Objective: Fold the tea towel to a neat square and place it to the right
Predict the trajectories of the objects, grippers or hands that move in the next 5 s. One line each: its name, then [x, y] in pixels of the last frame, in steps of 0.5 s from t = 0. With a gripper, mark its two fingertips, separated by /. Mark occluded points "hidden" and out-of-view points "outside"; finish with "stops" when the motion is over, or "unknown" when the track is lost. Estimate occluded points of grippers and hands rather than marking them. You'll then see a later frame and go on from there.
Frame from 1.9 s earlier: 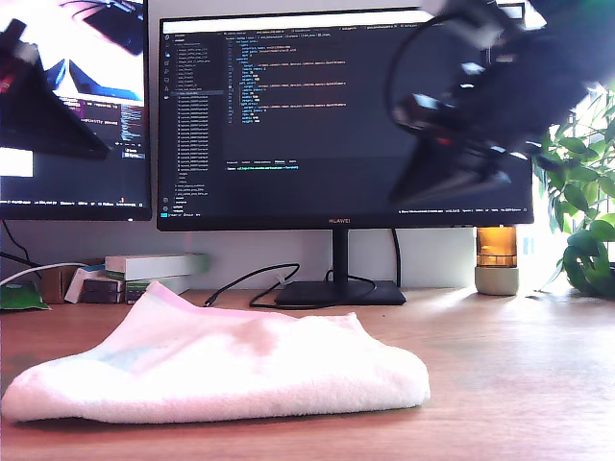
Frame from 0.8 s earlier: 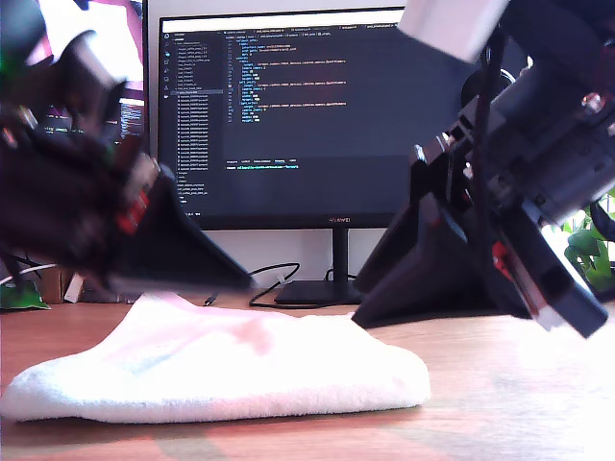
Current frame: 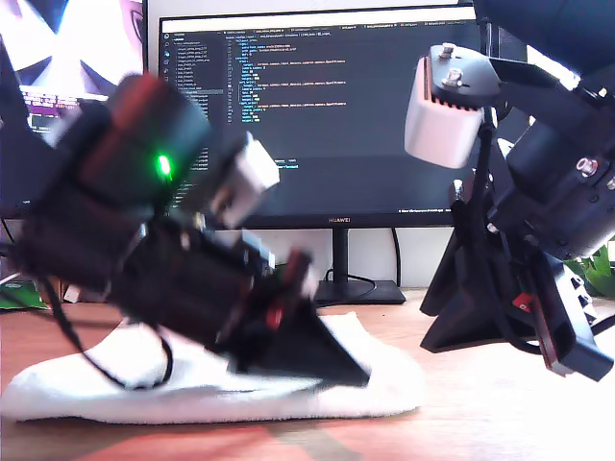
pink and white tea towel: [221, 365] [224, 365] [224, 365] [224, 365] [222, 366] [219, 369] [218, 371] [218, 372] [224, 366] [236, 356] [247, 345]
left gripper: [365, 383]/[369, 377] [381, 385]/[385, 378] [382, 379]/[386, 372] [356, 377]/[360, 371] [339, 380]/[343, 374] [339, 386]/[342, 381] [334, 389]/[337, 384] [312, 358]/[317, 351] [278, 324]/[284, 316] [242, 321]/[249, 314] [206, 319]/[213, 311]
right gripper: [424, 348]/[423, 310] [417, 338]/[418, 302] [403, 358]/[401, 320] [391, 367]/[389, 328] [365, 402]/[363, 359] [353, 418]/[351, 373] [347, 421]/[348, 389] [348, 421]/[353, 394] [347, 398]/[352, 373] [344, 352]/[348, 330] [342, 305]/[344, 287]

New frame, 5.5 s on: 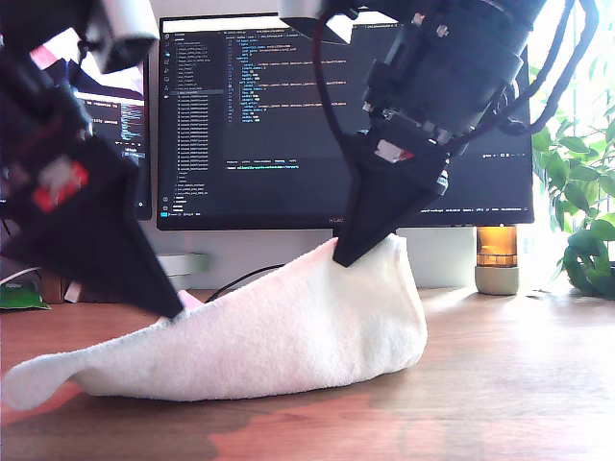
pink and white tea towel: [258, 335] [256, 336] [252, 340] [235, 357] [231, 376] [211, 371] [190, 366] [176, 362] [172, 360] [168, 361] [165, 372]
left gripper: [174, 317]/[182, 309] [144, 373]/[154, 365] [102, 426]/[113, 419] [90, 399]/[108, 388] [43, 410]/[71, 394] [56, 389]/[78, 377] [69, 368]/[86, 359] [73, 356]/[86, 350] [63, 359]/[76, 352] [56, 364]/[68, 358] [56, 381]/[67, 377]
right gripper: [340, 263]/[341, 248] [339, 263]/[340, 247] [342, 265]/[343, 250] [393, 304]/[392, 289] [445, 343]/[438, 330] [389, 331]/[383, 318] [333, 318]/[329, 306] [295, 309]/[293, 298] [286, 305]/[284, 295] [278, 308]/[276, 299] [272, 336]/[270, 328]

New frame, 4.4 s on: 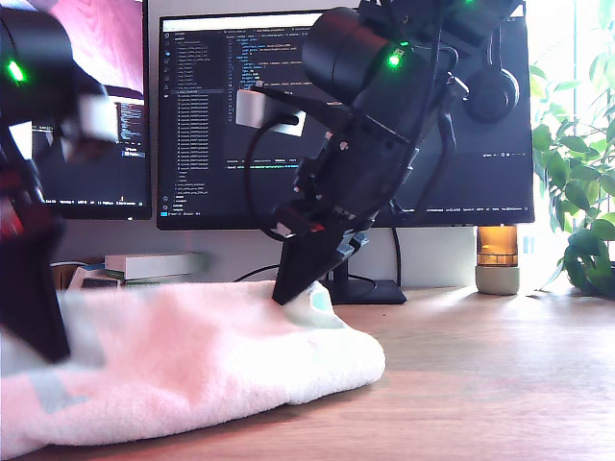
pink and white tea towel: [168, 358] [165, 370] [163, 376] [163, 375] [163, 375] [163, 375] [163, 375] [163, 375] [165, 375] [202, 378] [242, 384]
left gripper: [56, 361]/[68, 354] [56, 378]/[67, 373] [61, 368]/[71, 364] [73, 319]/[84, 314] [85, 269]/[96, 264] [99, 211]/[107, 205] [94, 253]/[102, 245] [74, 336]/[83, 328] [65, 380]/[75, 375] [102, 391]/[113, 386] [204, 393]/[215, 387]
right gripper: [279, 303]/[278, 293] [273, 330]/[271, 322] [277, 339]/[274, 332] [295, 321]/[291, 313] [313, 303]/[308, 294] [319, 235]/[315, 229] [296, 224]/[292, 219] [288, 287]/[283, 282] [294, 347]/[289, 343] [315, 347]/[311, 342] [324, 340]/[320, 335]

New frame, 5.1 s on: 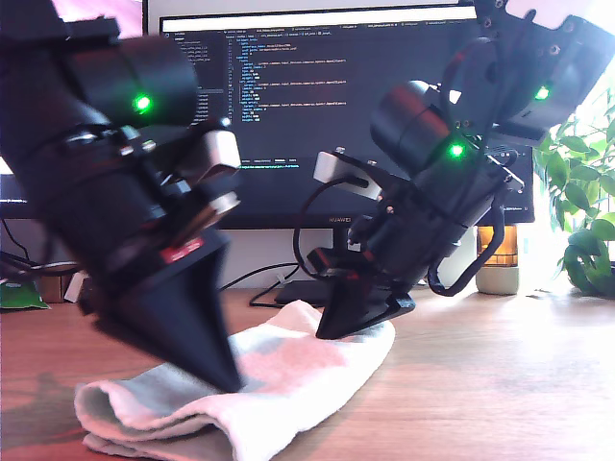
pink and white tea towel: [248, 385] [248, 386] [229, 383] [229, 383] [231, 384] [244, 386] [284, 390] [332, 396] [316, 392] [304, 389] [304, 389]
left gripper: [232, 392]/[241, 386] [237, 406]/[248, 400] [165, 407]/[179, 401] [161, 363]/[173, 356] [140, 385]/[152, 378] [163, 396]/[174, 390] [214, 405]/[227, 397] [273, 412]/[287, 404] [245, 415]/[260, 408] [226, 395]/[240, 389] [244, 284]/[254, 276]
right gripper: [321, 339]/[317, 335] [321, 339]/[316, 335] [322, 341]/[317, 337] [322, 341]/[317, 337] [322, 341]/[317, 337] [323, 339]/[318, 335] [313, 339]/[308, 334] [301, 338]/[296, 333] [302, 337]/[297, 332] [307, 324]/[302, 319] [327, 265]/[323, 260]

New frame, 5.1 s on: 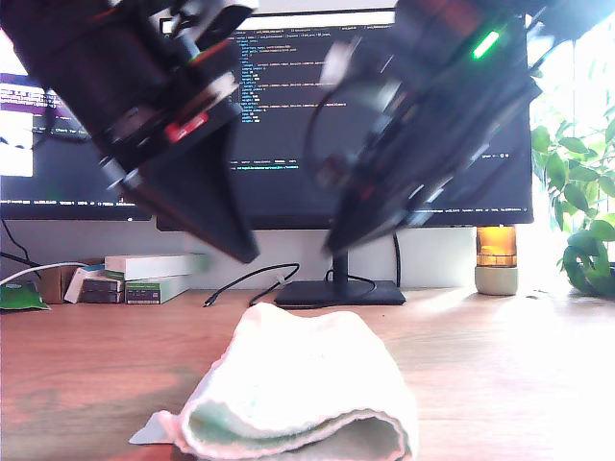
left gripper: [247, 261]/[257, 254] [245, 254]/[254, 244] [264, 267]/[272, 255] [278, 318]/[286, 307] [281, 336]/[289, 323] [281, 376]/[290, 363] [282, 417]/[290, 403] [280, 429]/[289, 415] [281, 411]/[289, 398] [283, 345]/[289, 338] [251, 353]/[257, 345]
right gripper: [332, 253]/[327, 248] [438, 233]/[433, 228] [511, 189]/[503, 179] [495, 262]/[485, 250] [479, 319]/[458, 299] [500, 388]/[440, 341] [522, 456]/[422, 383] [428, 459]/[359, 393] [408, 453]/[375, 408] [405, 454]/[383, 415] [407, 457]/[384, 418]

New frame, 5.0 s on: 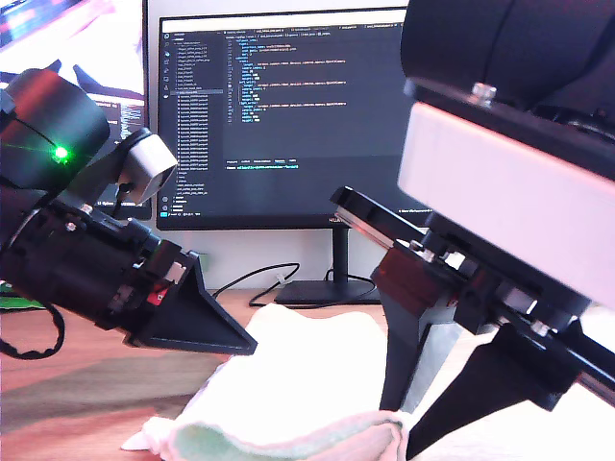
pink and white tea towel: [298, 393] [297, 393] [296, 393] [295, 392] [294, 390] [307, 396] [316, 389] [311, 358] [306, 376] [309, 376] [293, 383]
left gripper: [251, 353]/[257, 345] [263, 336]/[269, 329] [264, 334]/[270, 328] [251, 352]/[258, 344] [239, 369]/[247, 360] [236, 389]/[246, 376] [237, 407]/[250, 392] [240, 415]/[254, 402] [240, 417]/[254, 404] [240, 418]/[254, 405] [222, 431]/[237, 418]
right gripper: [407, 457]/[384, 418] [407, 458]/[384, 419] [407, 448]/[389, 402] [405, 430]/[396, 373] [404, 412]/[403, 343] [416, 401]/[424, 323] [407, 372]/[423, 300] [374, 293]/[390, 255] [347, 337]/[358, 308] [349, 346]/[353, 324] [333, 361]/[328, 343]

